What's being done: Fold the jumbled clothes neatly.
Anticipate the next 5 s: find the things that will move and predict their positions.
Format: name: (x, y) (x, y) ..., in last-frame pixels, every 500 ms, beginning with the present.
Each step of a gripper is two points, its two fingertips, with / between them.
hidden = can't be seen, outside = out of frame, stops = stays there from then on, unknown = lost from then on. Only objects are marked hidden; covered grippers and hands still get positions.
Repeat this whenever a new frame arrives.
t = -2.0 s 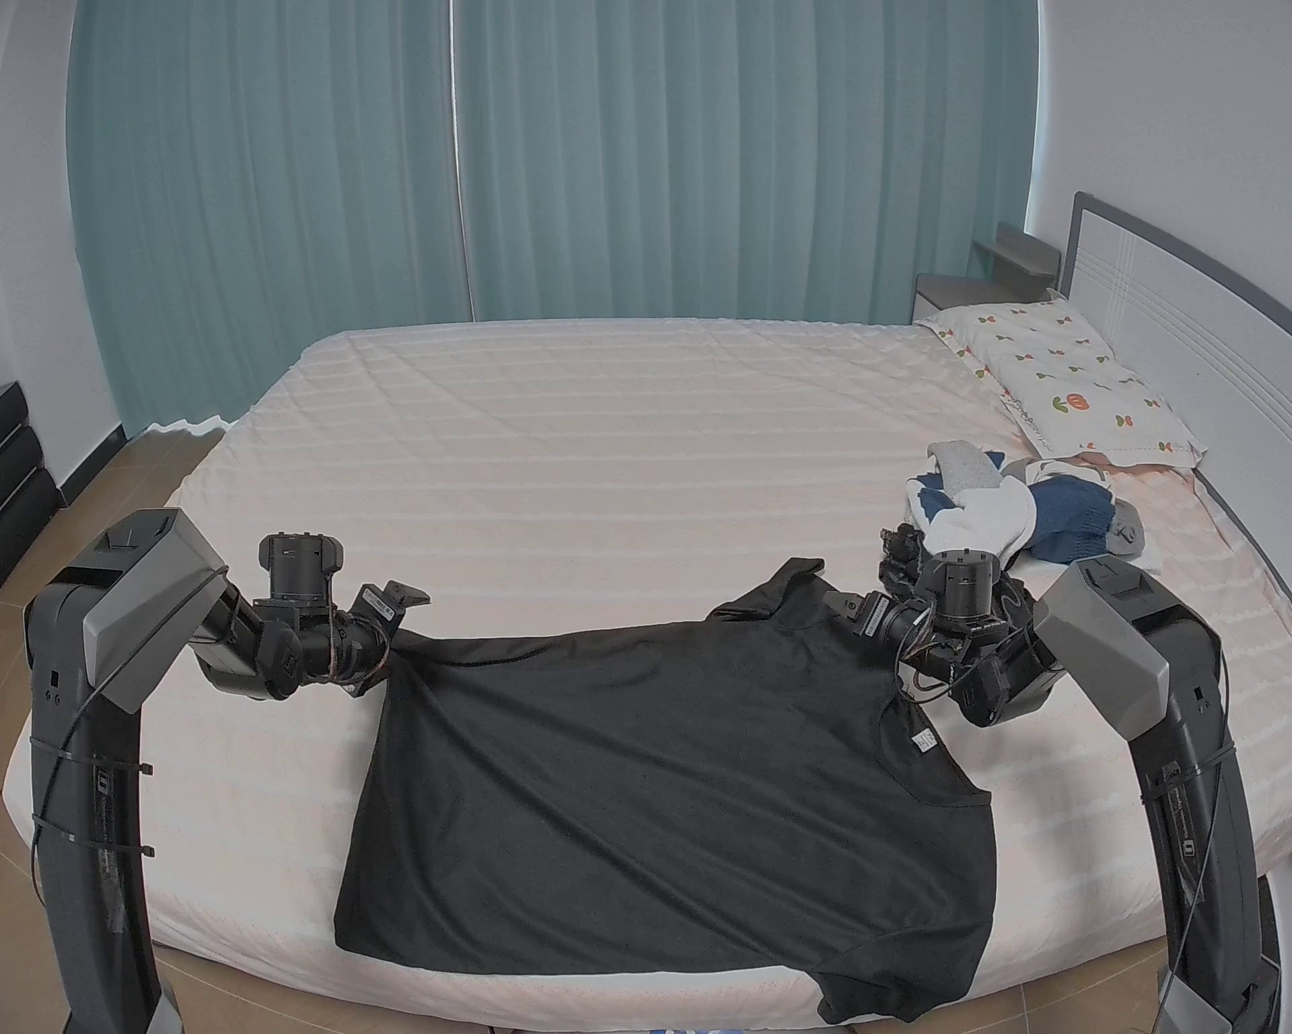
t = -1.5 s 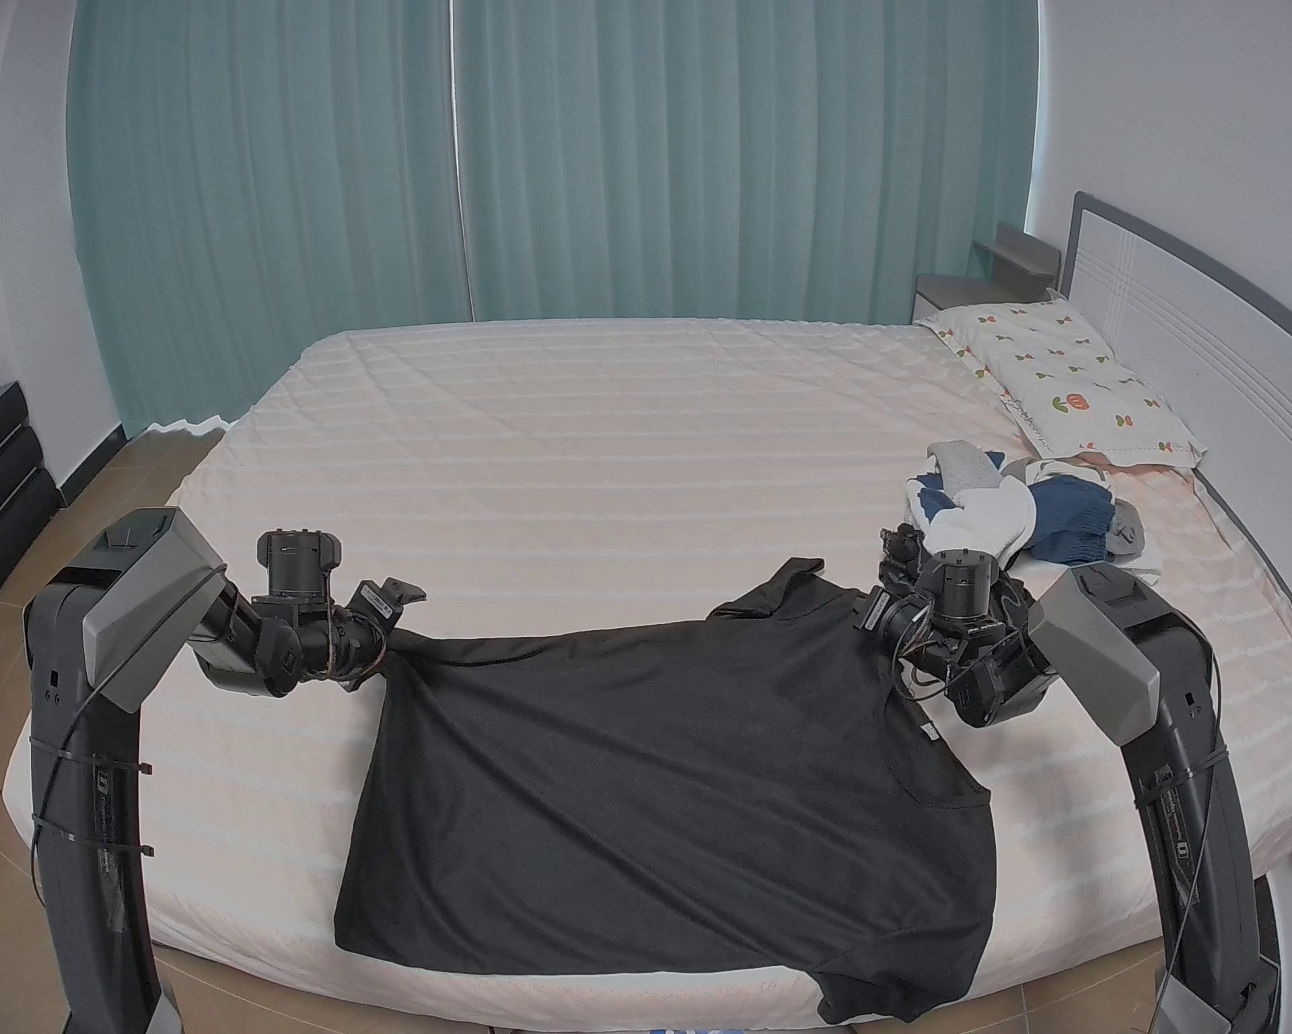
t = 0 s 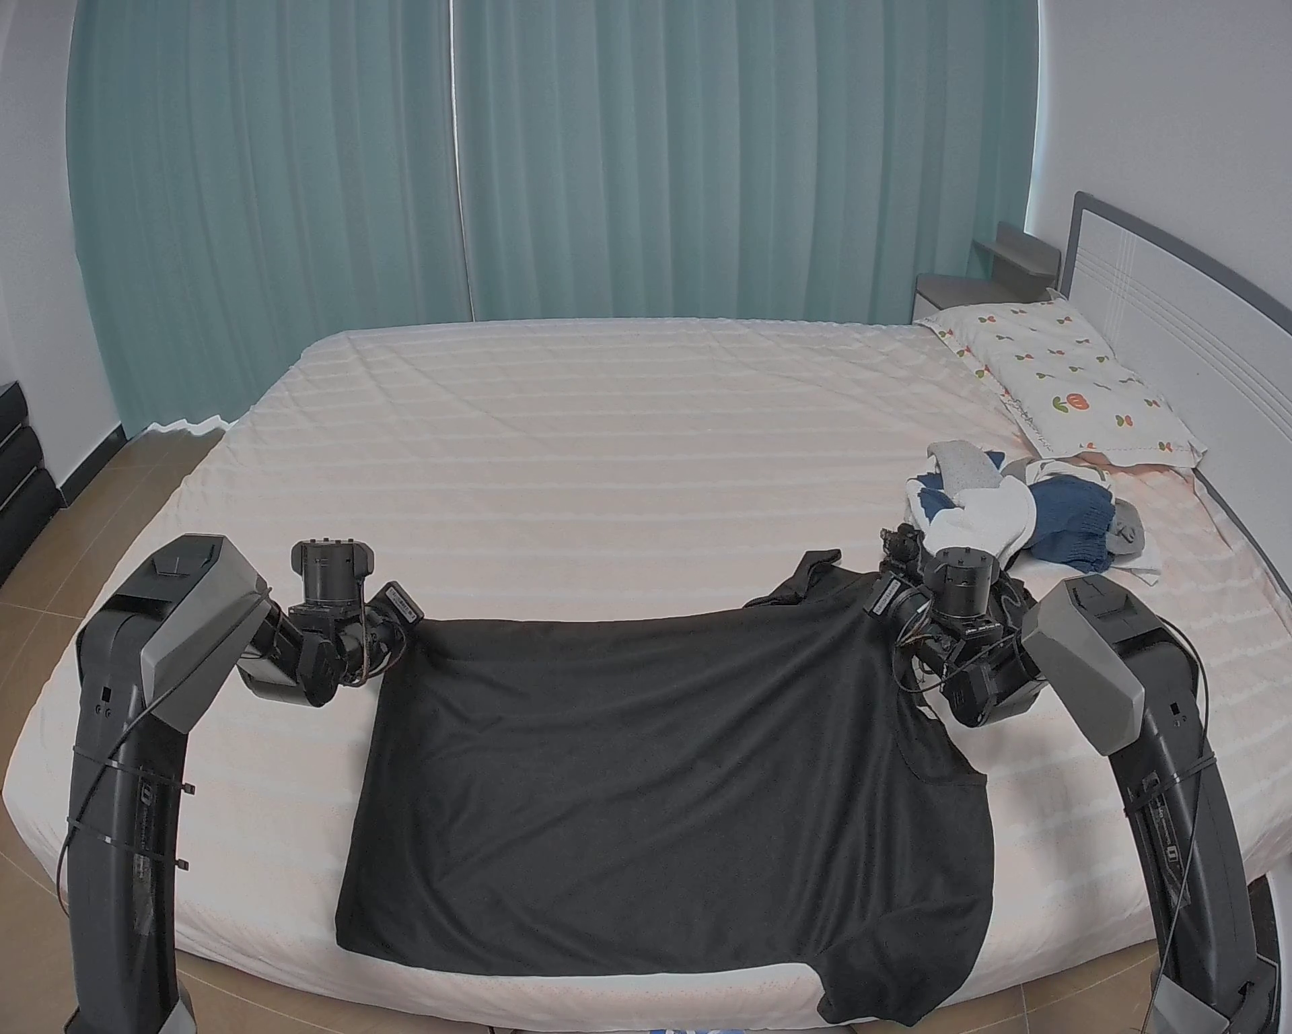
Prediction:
black T-shirt: (682, 792) (680, 782) (680, 773) (680, 784) (680, 784) (680, 784) (678, 753) (677, 734) (676, 715) (676, 703) (676, 703)
robot's left gripper: (403, 620)/(407, 616) (394, 599)/(397, 596) (393, 587)/(395, 584) (392, 614)/(413, 590) (372, 634)/(417, 581) (337, 637)/(383, 577) (313, 747)/(362, 683) (338, 793)/(383, 724) (350, 811)/(398, 745) (355, 803)/(407, 741) (359, 828)/(423, 784)
robot's right gripper: (882, 580)/(885, 582) (886, 567)/(889, 569) (887, 552)/(890, 554) (857, 563)/(900, 591) (864, 577)/(919, 610) (915, 637)/(973, 671) (967, 678)/(1022, 713) (978, 715)/(1033, 750) (971, 733)/(1026, 766) (967, 738)/(1022, 771) (956, 754)/(1012, 785)

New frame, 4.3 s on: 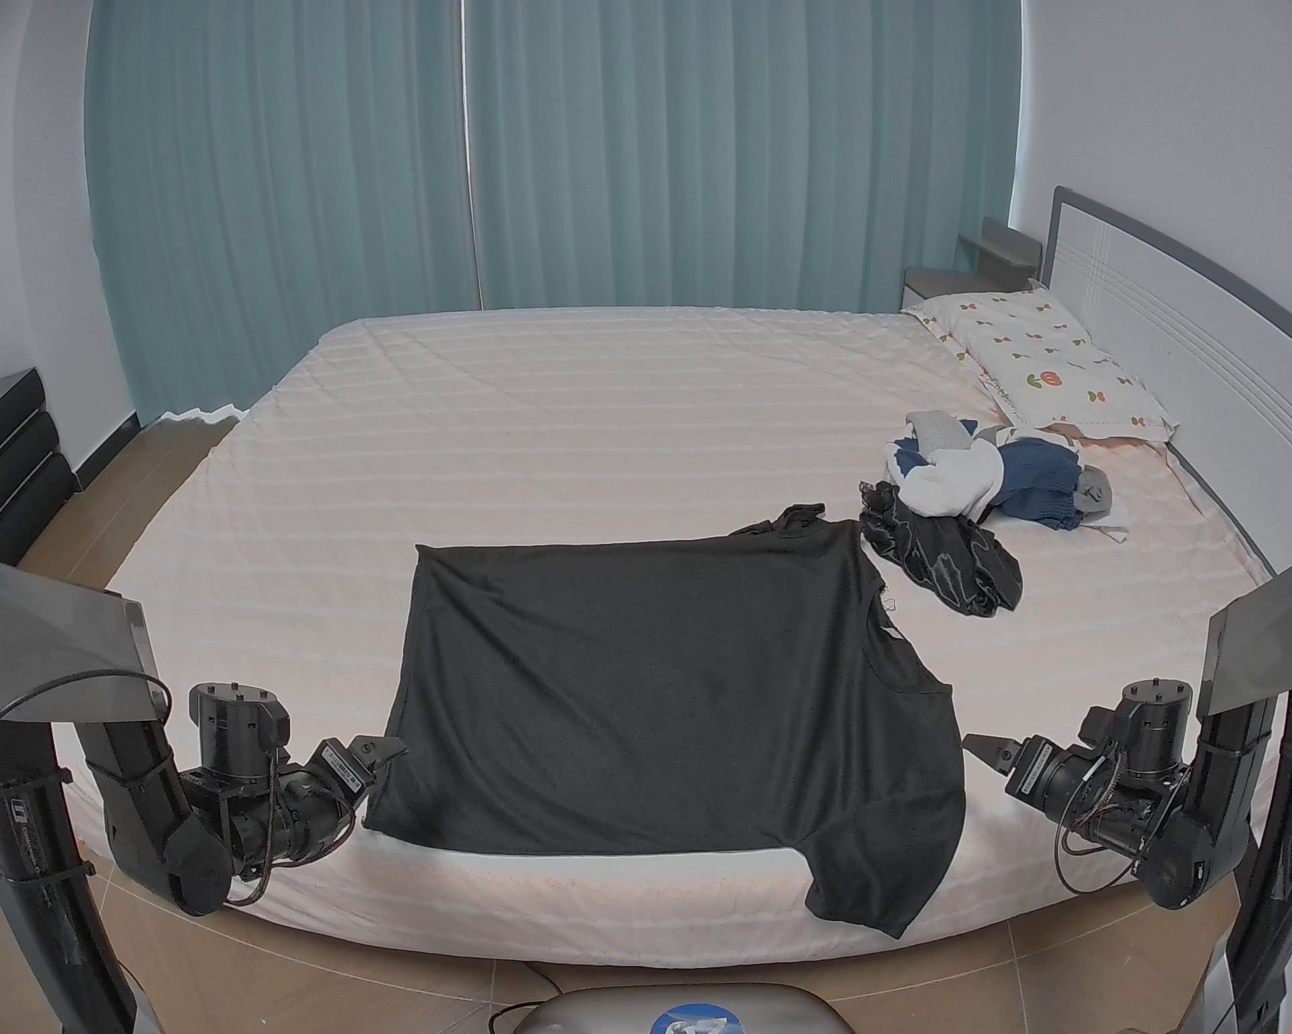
robot's left gripper: (354, 811)/(403, 746) (358, 809)/(417, 758) (363, 831)/(427, 789) (379, 814)/(385, 811) (350, 826)/(354, 823) stops
robot's right gripper: (970, 735)/(1025, 768) (961, 746)/(1015, 778) (953, 758)/(1008, 788) (951, 760)/(1008, 790) (954, 770)/(1010, 799) (930, 766)/(985, 794) (919, 762)/(959, 783) (958, 782)/(961, 784) (964, 773)/(967, 775) (940, 775)/(988, 806) (914, 844)/(970, 857)

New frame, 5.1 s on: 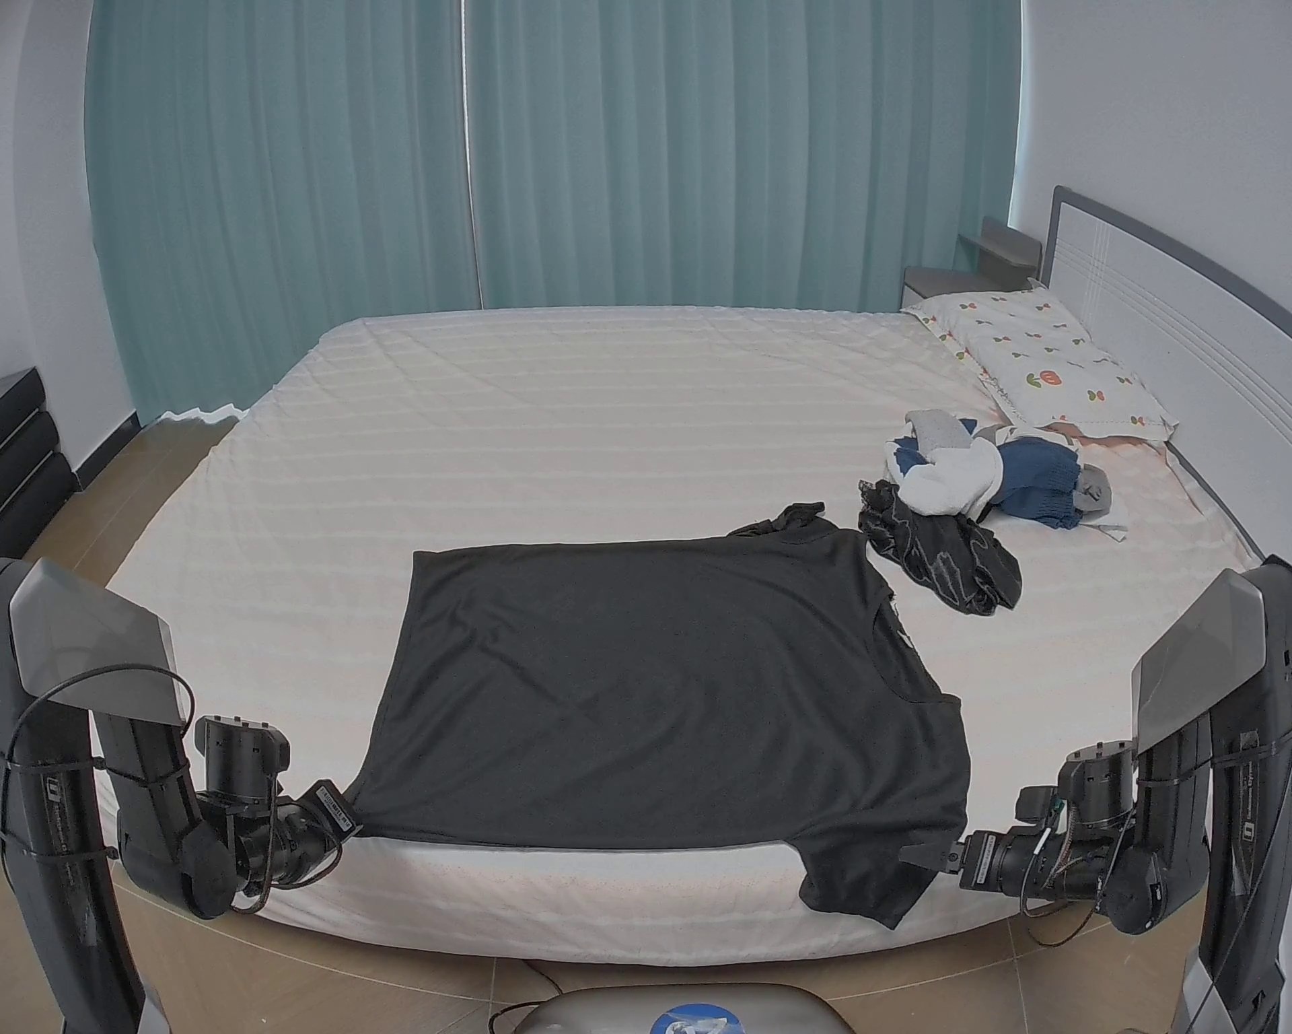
black T-shirt: (672, 703) (672, 703) (673, 704) (674, 706) (674, 714) (674, 731) (674, 749) (674, 745) (673, 722) (672, 710) (671, 708)
robot's left gripper: (348, 821)/(351, 818) (348, 821)/(352, 818) (348, 822)/(351, 818) (334, 825)/(338, 823) (327, 833)/(332, 831) (318, 864)/(322, 863) (325, 904)/(330, 903) (324, 884)/(329, 883) (320, 795)/(324, 793) (317, 750)/(321, 746) (335, 736)/(339, 732)
robot's right gripper: (906, 847)/(964, 858) (901, 843)/(947, 850) (949, 855)/(952, 856) (975, 843)/(978, 843) (980, 873)/(984, 873) (988, 878)/(992, 878) (997, 883)/(1001, 882) (1003, 859)/(1006, 858) (1003, 759)/(1005, 759) (991, 733)/(994, 734) (972, 698)/(975, 699)

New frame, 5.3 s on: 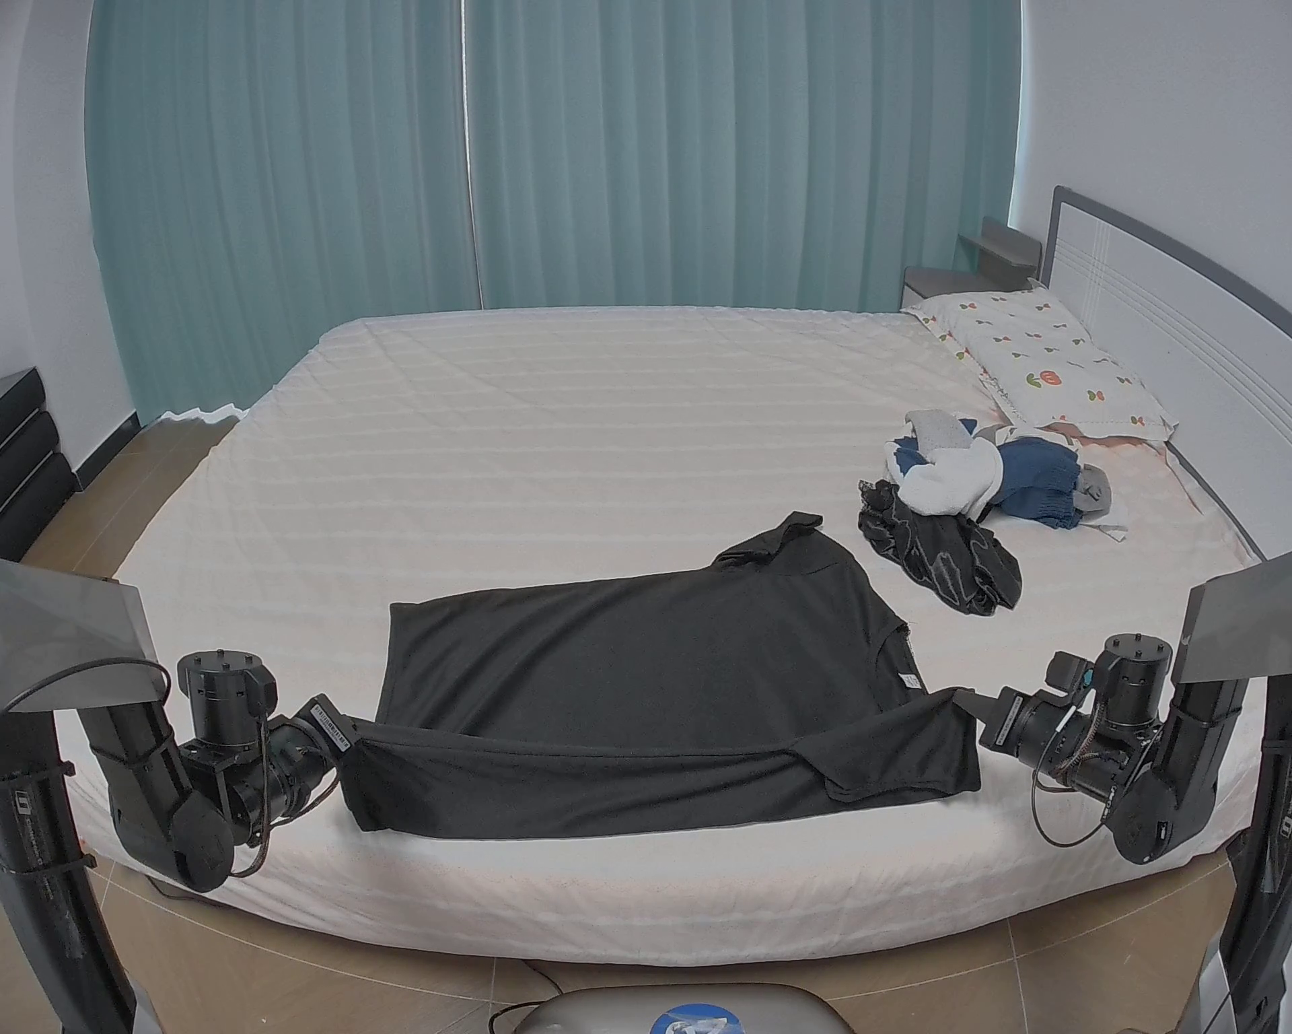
black T-shirt: (668, 705) (664, 697) (662, 695) (662, 695) (662, 695) (662, 715) (661, 749) (660, 771) stops
robot's left gripper: (344, 725)/(348, 721) (351, 707)/(355, 703) (366, 708)/(369, 705) (349, 737)/(400, 683) (322, 733)/(363, 671) (316, 734)/(355, 669) (314, 730)/(352, 666) (311, 714)/(349, 649) (317, 696)/(357, 632) (339, 660)/(394, 614) (349, 657)/(406, 619)
robot's right gripper: (962, 690)/(965, 691) (944, 675)/(947, 676) (928, 675)/(931, 676) (894, 669)/(940, 705) (921, 646)/(948, 703) (929, 639)/(954, 698) (945, 622)/(963, 686) (940, 626)/(961, 689) (934, 634)/(958, 693) (929, 640)/(955, 697) (926, 643)/(953, 700)

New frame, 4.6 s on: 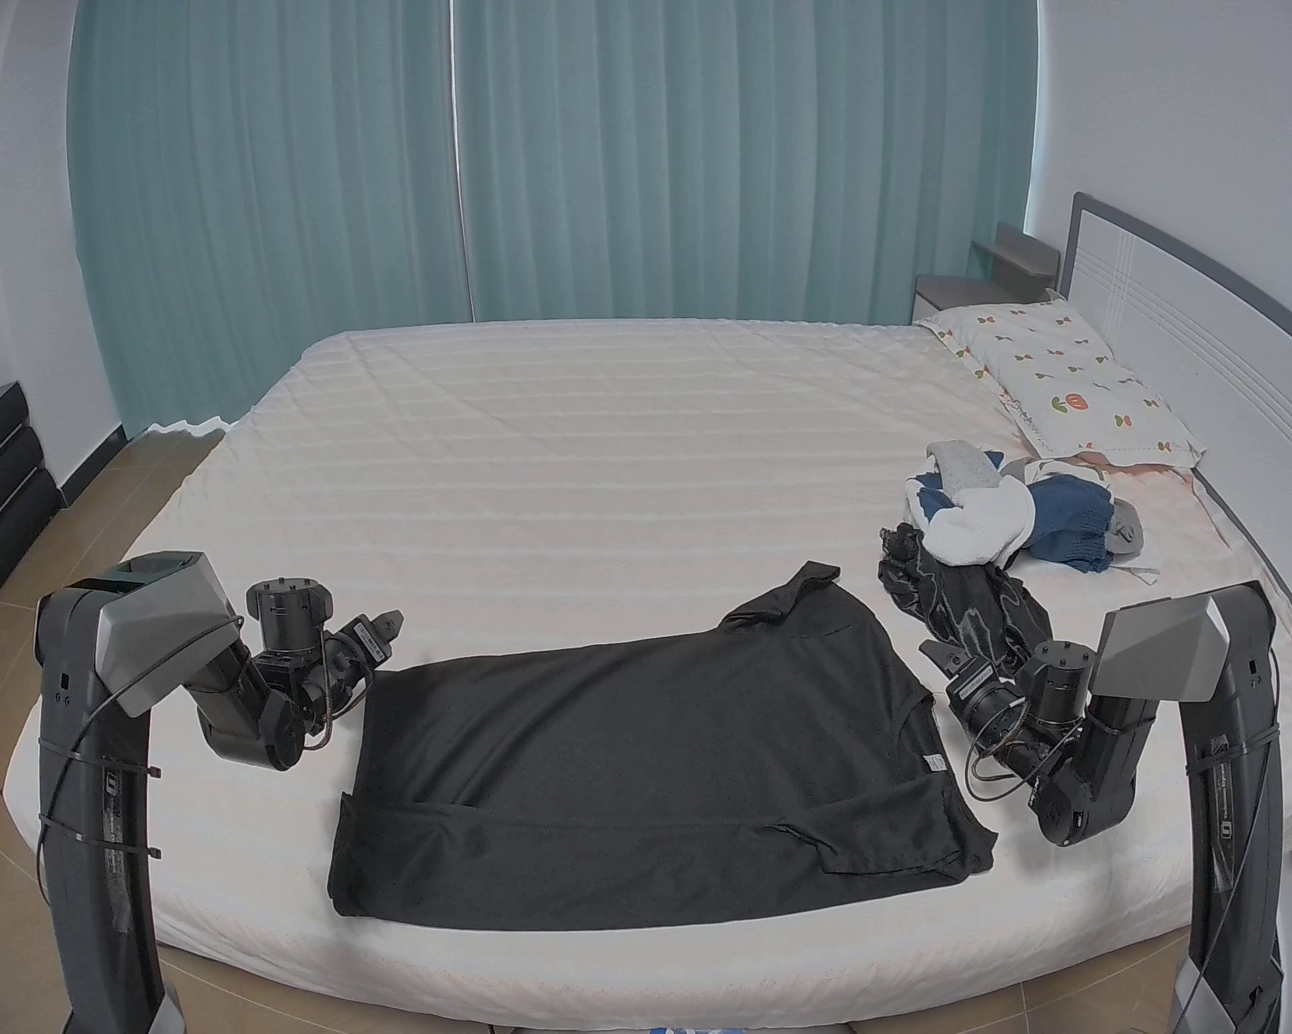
robot's left gripper: (341, 660)/(399, 618) (344, 653)/(399, 615) (352, 663)/(405, 627) (367, 680)/(422, 648) (389, 664)/(392, 662) (389, 671)/(392, 668) (389, 678)/(392, 676) (389, 678)/(392, 675) (389, 677)/(392, 674) (388, 674)/(391, 671) (374, 642)/(377, 640)
robot's right gripper: (928, 641)/(954, 698) (924, 644)/(952, 701) (921, 649)/(950, 704) (921, 649)/(950, 704) (920, 636)/(949, 691) (879, 603)/(931, 638) (841, 558)/(897, 585) (834, 577)/(889, 603) (832, 587)/(884, 612) (864, 596)/(867, 598) (876, 576)/(879, 578)

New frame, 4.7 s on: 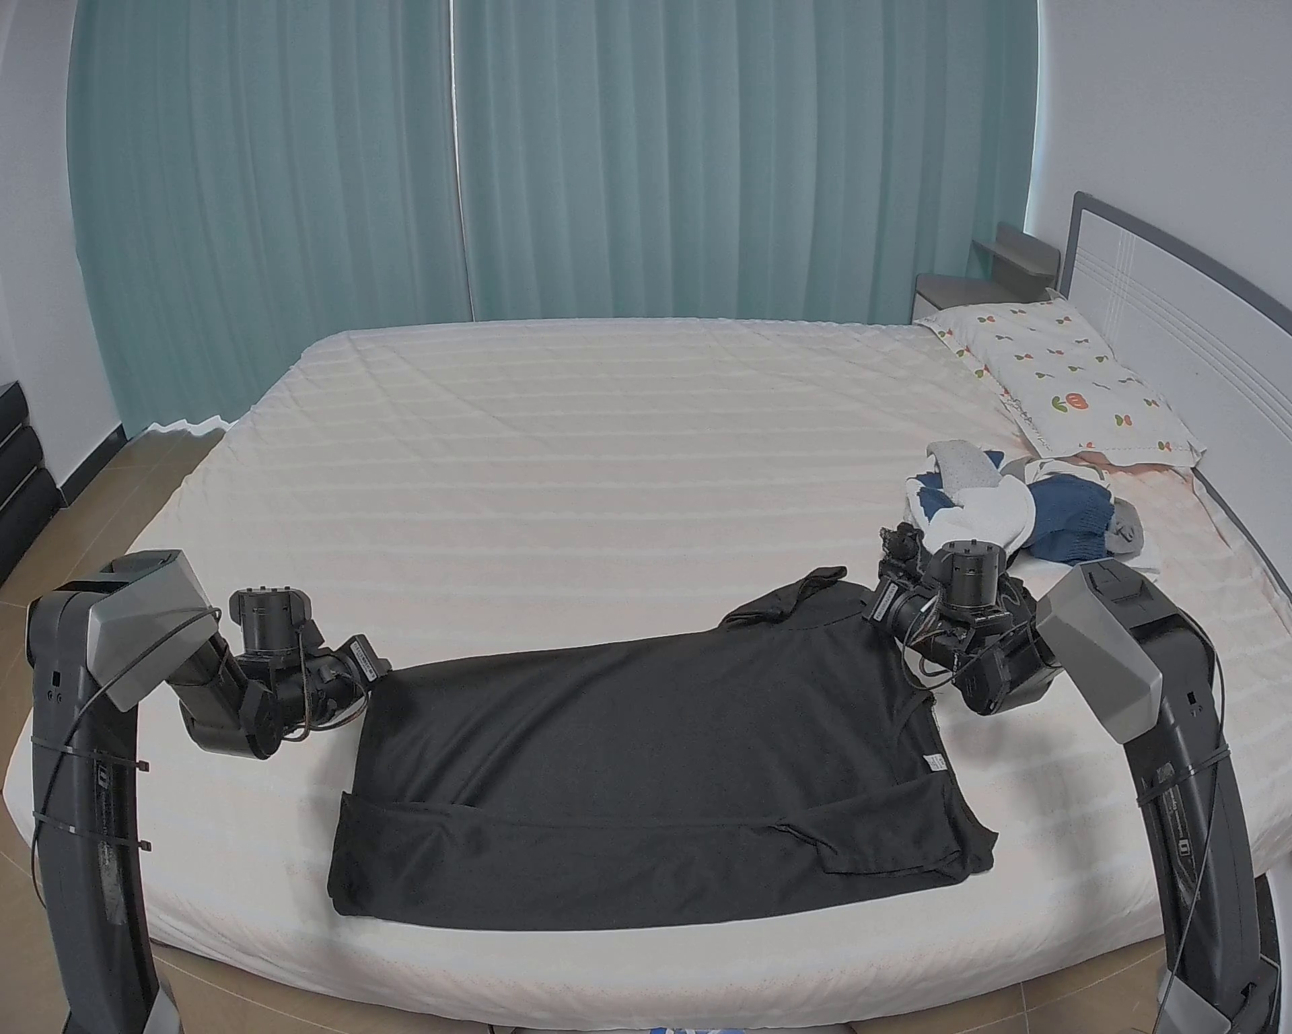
black T-shirt: (660, 775) (658, 773) (656, 771) (654, 769) (655, 781) (656, 793) (657, 805) stops
robot's left gripper: (385, 666)/(389, 663) (368, 639)/(371, 636) (365, 632)/(368, 629) (363, 628)/(366, 626) (358, 633)/(361, 631) (353, 656)/(357, 654) (350, 704)/(354, 704) (364, 773)/(368, 773) (333, 781)/(402, 778) (320, 762)/(366, 715) (330, 727)/(363, 669)
robot's right gripper: (869, 589)/(873, 591) (884, 562)/(887, 564) (903, 583)/(906, 585) (905, 583)/(908, 585) (907, 597)/(910, 599) (927, 629)/(930, 631) (931, 695)/(934, 697) (928, 744)/(931, 746) (916, 720)/(963, 746) (898, 675)/(941, 706) (857, 678)/(903, 709)

